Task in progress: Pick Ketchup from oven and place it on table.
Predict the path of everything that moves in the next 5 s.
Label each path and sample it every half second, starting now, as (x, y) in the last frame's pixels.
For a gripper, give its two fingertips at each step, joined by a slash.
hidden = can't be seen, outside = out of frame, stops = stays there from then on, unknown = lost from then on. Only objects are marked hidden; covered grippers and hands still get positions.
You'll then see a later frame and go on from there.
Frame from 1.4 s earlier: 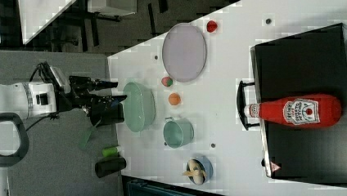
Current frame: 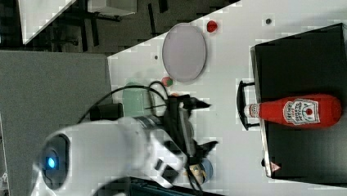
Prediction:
red ketchup bottle: (297, 111) (297, 111) (297, 111) (297, 108) (297, 102) (209, 88) (151, 81) (187, 97) (197, 101) (201, 103) (206, 104)
black robot gripper: (210, 105)/(218, 142) (244, 100)/(249, 138) (277, 95)/(280, 133) (290, 91)/(293, 126) (290, 87)/(293, 117) (204, 78)/(215, 102) (147, 75)/(163, 94) (182, 93)/(196, 106) (170, 88)/(185, 102) (145, 78)/(162, 94) (121, 67)/(139, 86)

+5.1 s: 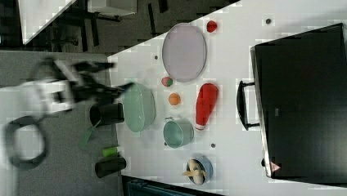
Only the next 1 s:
black robot gripper: (115, 64)/(133, 84) (115, 76)/(129, 99) (114, 87)/(125, 114)

